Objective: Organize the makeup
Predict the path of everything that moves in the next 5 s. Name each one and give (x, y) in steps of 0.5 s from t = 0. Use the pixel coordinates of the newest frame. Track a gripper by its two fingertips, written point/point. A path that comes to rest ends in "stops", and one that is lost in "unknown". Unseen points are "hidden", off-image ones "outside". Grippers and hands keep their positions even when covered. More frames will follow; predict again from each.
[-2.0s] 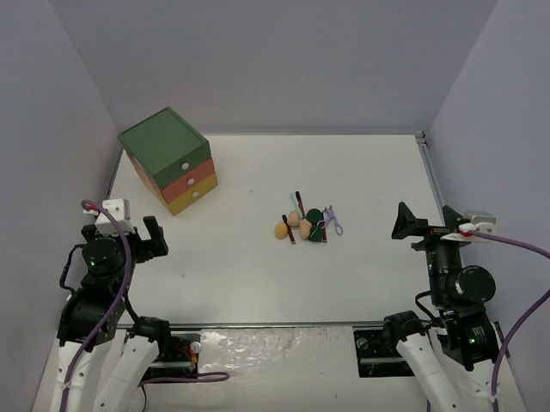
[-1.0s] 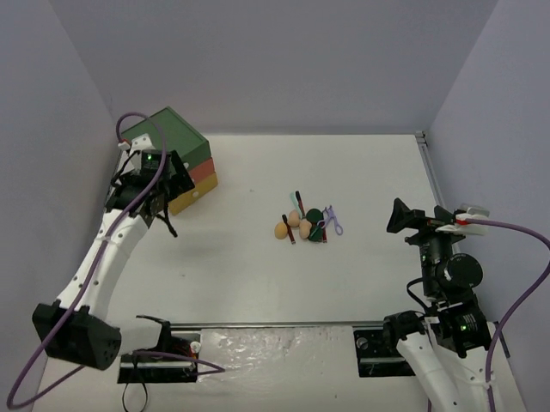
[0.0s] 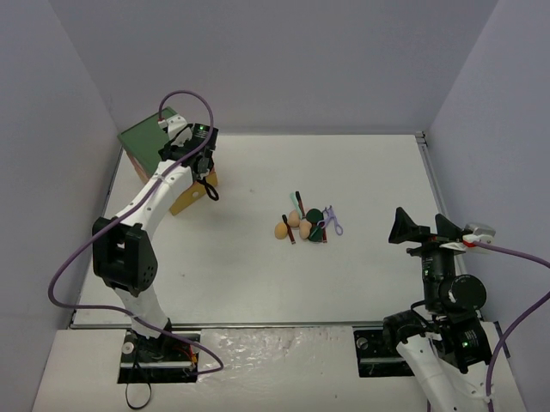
green drawer with white knob: (174, 155) (174, 155) (174, 155) (174, 155) (175, 156) (178, 159) (184, 165) (185, 166) (185, 166) (185, 166) (189, 170)
robot's left gripper: (179, 173)/(196, 164) (181, 169)/(193, 163) (182, 173)/(192, 168) (183, 172)/(190, 169) (185, 172)/(190, 169) (192, 181)/(197, 178) (205, 189)/(207, 188) (192, 181)/(215, 173) (184, 152)/(212, 154) (203, 163)/(227, 170) (213, 164)/(235, 171)

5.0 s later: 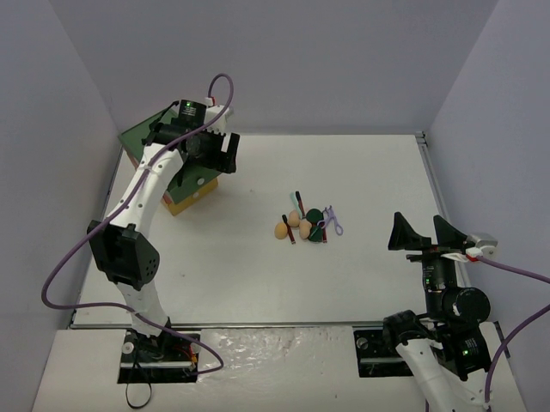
orange makeup sponge: (281, 230) (281, 230) (281, 230) (281, 230) (281, 230) (281, 230) (269, 219) (199, 152) (203, 162) stops
robot's left gripper: (213, 164)/(235, 171) (214, 166)/(236, 172) (213, 153)/(246, 163) (261, 205)/(287, 212) (270, 218)/(289, 223) (279, 227)/(285, 228) (268, 206)/(270, 207) (197, 144)/(199, 144) (191, 157)/(214, 160) (224, 148)/(251, 153) (273, 196)/(294, 200)

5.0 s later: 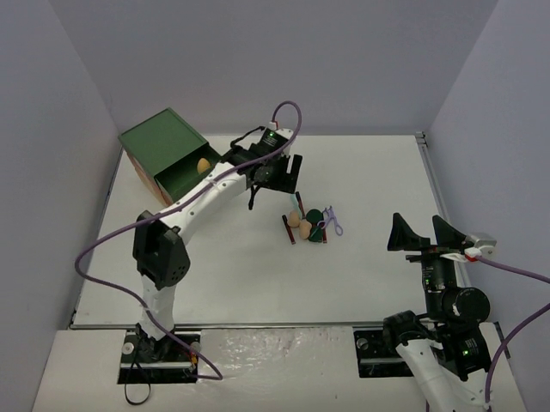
beige makeup sponge: (294, 219) (294, 219) (292, 219) (281, 200) (216, 173) (181, 174) (182, 171) hidden hidden hidden hidden
robot's left gripper: (270, 184)/(292, 189) (281, 213)/(297, 215) (292, 218)/(297, 219) (289, 198)/(292, 198) (233, 148)/(237, 148) (180, 171)/(184, 172) (173, 165)/(190, 167) (195, 163)/(218, 166) (285, 207)/(305, 212) (302, 225)/(316, 229) (305, 225)/(313, 228)
robot's right gripper: (397, 212)/(434, 213) (396, 212)/(434, 213) (396, 212)/(434, 213) (388, 196)/(427, 199) (361, 168)/(397, 171) (355, 172)/(390, 175) (354, 183)/(389, 185) (348, 190)/(382, 191) (356, 195)/(390, 198) (363, 199)/(397, 204) (362, 201)/(396, 205)

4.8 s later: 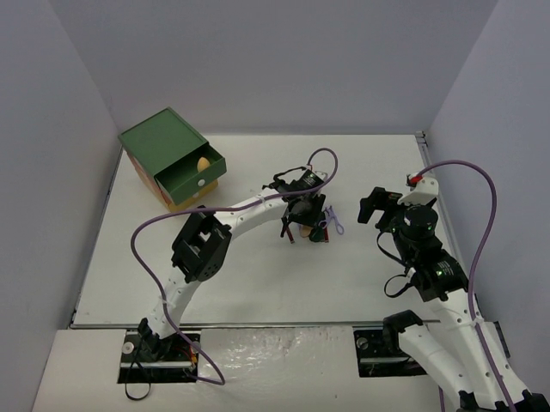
beige makeup sponge: (305, 228) (299, 213) (293, 198) hidden (184, 167) (185, 169) (186, 170) hidden hidden hidden hidden
robot's left gripper: (305, 225)/(315, 227) (307, 226)/(309, 227) (299, 205)/(301, 205) (198, 143)/(200, 143) (184, 159)/(189, 161) (180, 158)/(190, 161) (199, 162)/(226, 168) (192, 191)/(225, 200) (187, 203)/(220, 210) stops
robot's right gripper: (362, 200)/(397, 204) (362, 201)/(397, 205) (362, 201)/(397, 205) (360, 201)/(394, 205) (357, 202)/(391, 206) (356, 203)/(390, 206) (349, 206)/(382, 208) (324, 220)/(346, 220) (318, 224)/(329, 224) (317, 225)/(327, 225) (318, 227)/(326, 228)

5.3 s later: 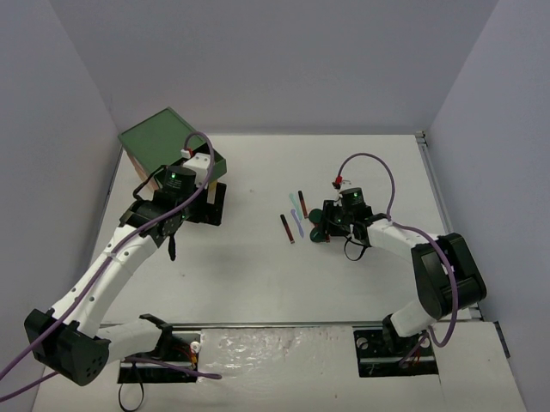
dark green round powder puff: (318, 234) (316, 234) (310, 224) (287, 208) (268, 202) (265, 201) (263, 201) hidden hidden hidden hidden
robot's left gripper: (188, 204)/(220, 211) (189, 204)/(221, 212) (199, 205)/(230, 212) (236, 200)/(260, 204) (252, 192)/(270, 196) (261, 196)/(269, 198) (265, 197)/(266, 197) (210, 161)/(212, 162) (178, 167)/(188, 169) (159, 156)/(188, 160) (152, 197)/(188, 199)
robot's right gripper: (318, 228)/(326, 229) (320, 228)/(322, 228) (314, 219)/(315, 219) (295, 189)/(296, 189) (275, 194)/(275, 193) (271, 192)/(272, 191) (268, 197)/(271, 189) (281, 194)/(301, 174) (299, 194)/(327, 181) (310, 195)/(331, 190) (307, 212)/(319, 209)

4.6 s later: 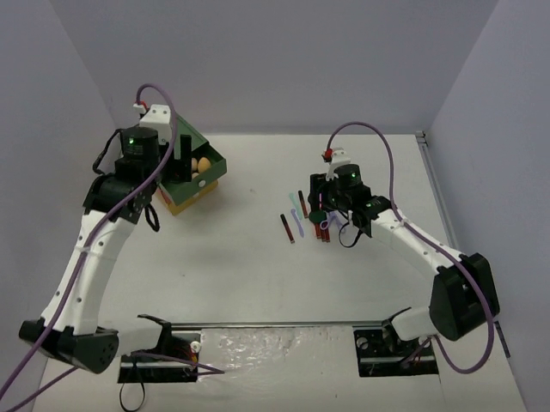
dark green round powder puff: (317, 216) hidden hidden hidden hidden hidden (277, 186) (272, 193) (269, 194) (269, 193) hidden
robot's left gripper: (150, 161)/(185, 164) (155, 205)/(190, 207) (155, 203)/(191, 205) (156, 203)/(192, 205) (157, 203)/(192, 205) (172, 197)/(206, 199) (225, 190)/(251, 185) (251, 193)/(268, 189) (267, 193)/(269, 193) (251, 183)/(252, 183) (193, 166)/(195, 167)
robot's right gripper: (309, 199)/(326, 195) (307, 215)/(316, 212) (311, 220)/(318, 216) (311, 220)/(317, 217) (315, 218)/(316, 218) (301, 199)/(302, 198) (271, 194)/(272, 193) (268, 200)/(269, 199) (268, 201)/(269, 200) (264, 209)/(286, 184) (285, 207)/(314, 186)

